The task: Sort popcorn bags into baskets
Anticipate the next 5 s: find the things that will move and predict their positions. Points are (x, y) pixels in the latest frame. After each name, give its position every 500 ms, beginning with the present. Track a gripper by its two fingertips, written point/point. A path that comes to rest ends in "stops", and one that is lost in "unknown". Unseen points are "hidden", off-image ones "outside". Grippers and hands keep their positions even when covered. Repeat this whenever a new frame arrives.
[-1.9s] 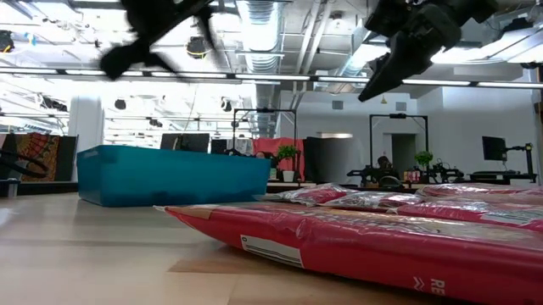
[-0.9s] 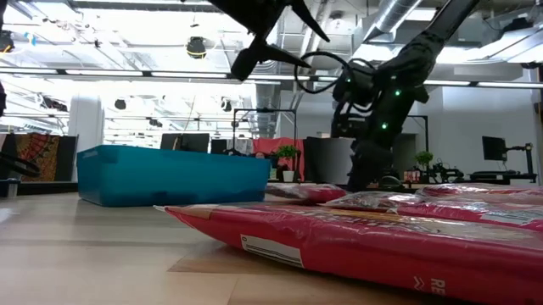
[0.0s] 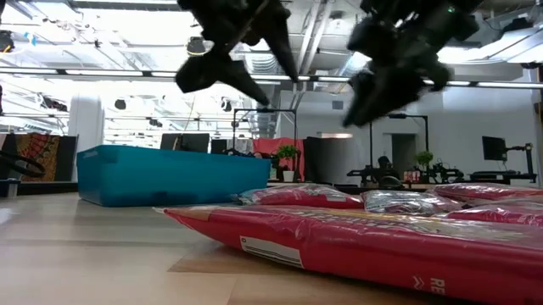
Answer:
red popcorn bag in clear wrapper: (304, 197) (304, 197) (305, 199) (307, 201) (316, 203) (327, 204) (335, 205) (336, 205) (336, 205) (340, 206) (344, 207)
red popcorn bag in clear wrapper: (386, 249) (386, 249) (390, 250) (394, 252) (399, 256) (403, 261) (406, 263) stops
robot's left gripper: (278, 99)/(302, 76) (279, 91)/(308, 59) (276, 98)/(305, 70) (289, 151)/(319, 132) (288, 234)/(321, 219) (300, 225)/(302, 224) (333, 152)/(333, 152) (346, 131)/(359, 120) (298, 174)/(324, 165) (301, 204)/(321, 199) (298, 226)/(318, 220)
robot's right gripper: (351, 125)/(340, 125) (323, 185)/(318, 180) (348, 201)/(334, 197) (394, 100)/(380, 105) (404, 68)/(394, 74) (409, 76)/(399, 81) (414, 68)/(405, 73) (440, 72)/(428, 78) (443, 78)/(422, 85) (440, 173)/(417, 173) (406, 251)/(395, 246)

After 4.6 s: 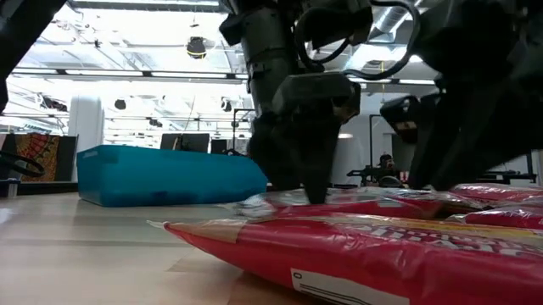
red popcorn bag in clear wrapper: (341, 207) (344, 208) (336, 208) (314, 201) (285, 123) (238, 99) (210, 123) (204, 157) hidden hidden hidden
red popcorn bag in clear wrapper: (406, 263) (407, 264) (416, 268) (423, 269) (423, 269) (423, 269) (423, 269) (423, 269) (423, 269) (423, 269) (392, 250)
robot's left gripper: (300, 212)/(322, 208) (302, 226)/(321, 220) (301, 237)/(303, 236) (307, 192)/(307, 192) (304, 96)/(305, 96) (221, 84)/(222, 84) (199, 132)/(199, 132) (202, 149)/(208, 147) (201, 132)/(230, 123) (207, 86)/(235, 67) (206, 77)/(234, 54)
robot's right gripper: (429, 188)/(409, 186) (399, 248)/(389, 244) (389, 246)/(381, 242) (405, 174)/(400, 172) (408, 93)/(407, 93) (408, 95)/(407, 95) (409, 95)/(407, 95) (411, 98)/(410, 98) (418, 76)/(414, 77) (431, 66)/(425, 69) (526, 233)/(510, 234)

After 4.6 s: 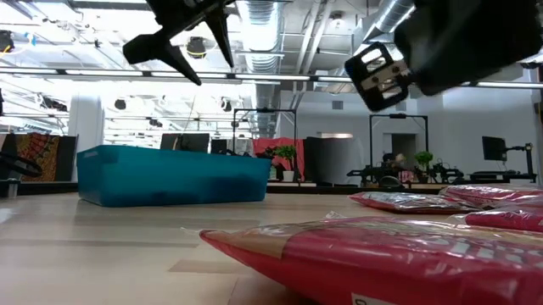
red popcorn bag in clear wrapper: (423, 269) (384, 246) (362, 229) (364, 221) (368, 214) (374, 212) (369, 206) (346, 99) (202, 84) (148, 117) (139, 149)
robot's left gripper: (207, 84)/(235, 65) (206, 74)/(234, 50) (206, 67)/(239, 37) (211, 147)/(258, 117) (240, 209)/(287, 176) (280, 222)/(307, 198) (302, 195)/(303, 194) (315, 72)/(315, 71) (171, 56)/(171, 56) (134, 91)/(134, 91) (126, 128)/(128, 127)
robot's right gripper: (432, 80)/(430, 80) (446, 251)/(440, 250) (340, 225)/(338, 224) (350, 215)/(348, 214) (354, 213)/(353, 213) (359, 215)/(357, 215) (389, 163)/(388, 163) (412, 25)/(410, 26) (418, 21)/(416, 23) (396, 46)/(395, 47) (392, 57)/(390, 58)

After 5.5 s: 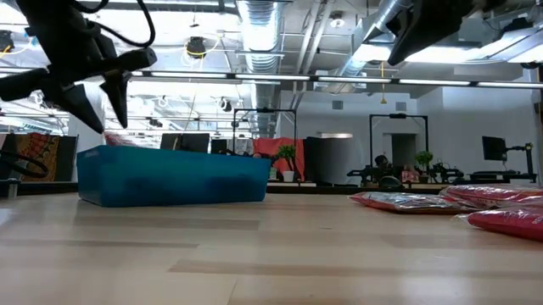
red popcorn bag in clear wrapper: (416, 202) (416, 202) (416, 202) (399, 207) (378, 210) (365, 212) (361, 204) (307, 167) (253, 131) (210, 107) (215, 133)
red popcorn bag in clear wrapper: (531, 223) (531, 223) (531, 223) (533, 224) (536, 227) (538, 230) stops
robot's left gripper: (109, 132)/(129, 127) (167, 71)/(195, 51) (257, 77)/(284, 45) (289, 166)/(319, 133) (305, 205)/(334, 171) (308, 208)/(328, 187) (324, 189)/(324, 189) (367, 105)/(367, 105) (266, 72)/(266, 72) (204, 87)/(204, 87) (204, 113)/(204, 113)
robot's right gripper: (391, 63)/(389, 64) (383, 89)/(382, 90) (414, 184)/(413, 184) (410, 209)/(409, 209) (385, 214)/(384, 214) (356, 212)/(355, 212) (382, 165)/(382, 165) (404, 78)/(403, 79) (416, 62)/(415, 63) (412, 80)/(411, 80) (411, 86)/(411, 87)

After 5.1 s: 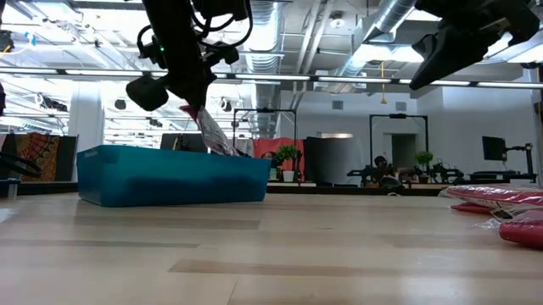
red popcorn bag in clear wrapper: (506, 197) (506, 196) (507, 196) (497, 196) (443, 196) (399, 197) (392, 198) (387, 198) (390, 196) (346, 64) (193, 86)
red popcorn bag in clear wrapper: (518, 209) (518, 209) (518, 209) (507, 210) (456, 211) (416, 213) stops
robot's left gripper: (204, 114)/(205, 113) (196, 115)/(216, 105) (259, 48)/(278, 23) (253, 34)/(274, 5) (259, 72)/(286, 43) (282, 151)/(313, 123) (316, 203)/(344, 169) (329, 206)/(346, 186) (337, 179)/(338, 178) (302, 68)/(302, 68) (173, 75)/(174, 75)
robot's right gripper: (411, 87)/(411, 87) (416, 100)/(414, 100) (494, 152)/(491, 152) outside (448, 206)/(447, 206) (391, 201)/(391, 201) (379, 195)/(378, 195) (372, 204)/(370, 204) (402, 136)/(401, 137) (414, 109)/(413, 110) (412, 110)/(412, 110)

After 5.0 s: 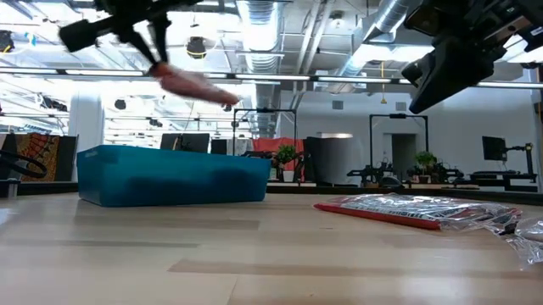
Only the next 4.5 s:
red popcorn bag in clear wrapper: (193, 86) (169, 107) (162, 133) (162, 147) hidden hidden hidden hidden hidden hidden
red popcorn bag in clear wrapper: (416, 212) (416, 212) (416, 212) (416, 212) (416, 212) (416, 212) (408, 212) (389, 211) (378, 206) (367, 202)
robot's left gripper: (173, 75)/(174, 75) (148, 92)/(149, 92) (149, 126)/(150, 125) (141, 135)/(144, 134) (125, 122)/(151, 112) (261, 63)/(278, 33) (319, 149)/(341, 119) (291, 195)/(315, 170) (289, 208)/(317, 183) (319, 204)/(321, 202)
robot's right gripper: (412, 110)/(412, 110) (410, 111)/(409, 111) (412, 112)/(410, 113) (415, 115)/(413, 116) (417, 116)/(414, 117) (433, 141)/(430, 142) (455, 197)/(451, 197) (434, 218)/(430, 217) (391, 218)/(386, 216) (388, 195)/(383, 194)

